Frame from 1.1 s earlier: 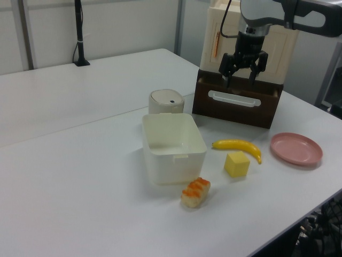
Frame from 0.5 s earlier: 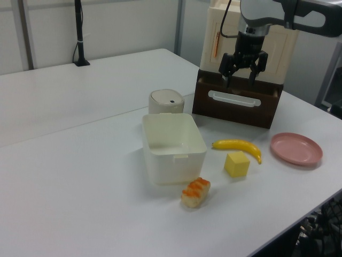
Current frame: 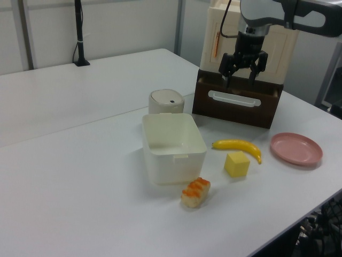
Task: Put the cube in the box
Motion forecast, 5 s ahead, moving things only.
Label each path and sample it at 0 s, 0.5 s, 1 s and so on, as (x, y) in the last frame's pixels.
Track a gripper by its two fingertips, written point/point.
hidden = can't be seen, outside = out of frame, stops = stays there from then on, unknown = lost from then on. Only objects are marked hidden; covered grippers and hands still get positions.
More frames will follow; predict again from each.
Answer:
gripper: (250, 84)/(227, 86) (247, 86)/(224, 89) (247, 97)/(225, 100) (249, 107)/(227, 110) (255, 119)/(233, 121) (250, 131)/(228, 135) (248, 140)/(227, 143) (248, 146)/(227, 151) (249, 154)/(228, 159) (248, 158)/(230, 163) (244, 160)/(232, 164)

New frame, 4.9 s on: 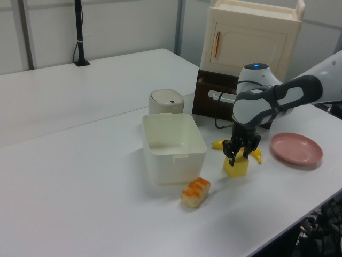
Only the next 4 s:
yellow cube: (236, 164) (234, 155) (228, 126) (206, 108) (182, 128) (173, 145) stops
gripper: (244, 161)/(232, 164) (243, 157)/(231, 160) (241, 122)/(228, 125) (213, 101)/(201, 104) (196, 117)/(178, 122) (198, 114)/(178, 120) (232, 90)/(209, 94) (247, 89)/(224, 92) (239, 91)/(217, 95)

